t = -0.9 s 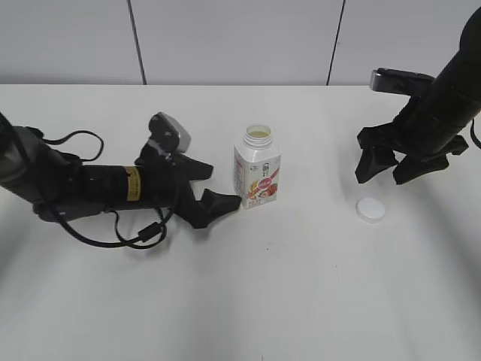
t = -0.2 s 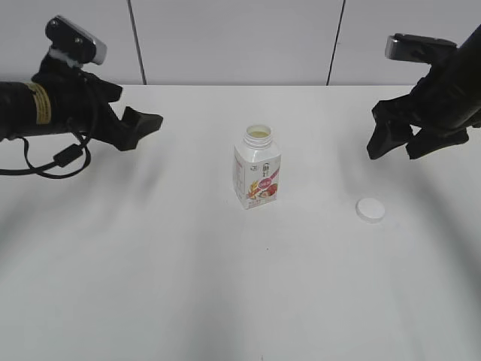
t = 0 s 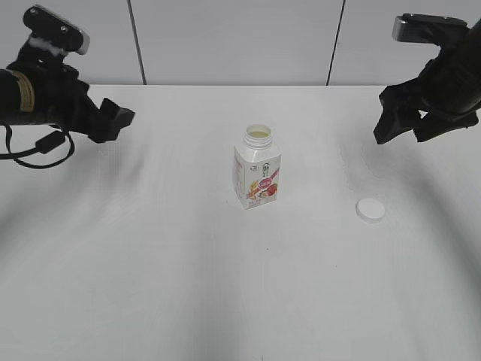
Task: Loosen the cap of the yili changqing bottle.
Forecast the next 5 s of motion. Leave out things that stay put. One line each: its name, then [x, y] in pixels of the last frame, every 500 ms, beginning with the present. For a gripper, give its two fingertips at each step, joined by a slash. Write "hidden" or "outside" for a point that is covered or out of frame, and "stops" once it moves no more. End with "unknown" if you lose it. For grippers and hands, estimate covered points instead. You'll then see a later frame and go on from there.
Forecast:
robot's left gripper: [95, 89]/[126, 109] [7, 92]/[49, 106] outside/[42, 87] outside/[24, 109] outside outside outside outside stops
robot's right gripper: [380, 140]/[415, 137] [414, 146]/[449, 135] [461, 143]/outside outside outside outside stops

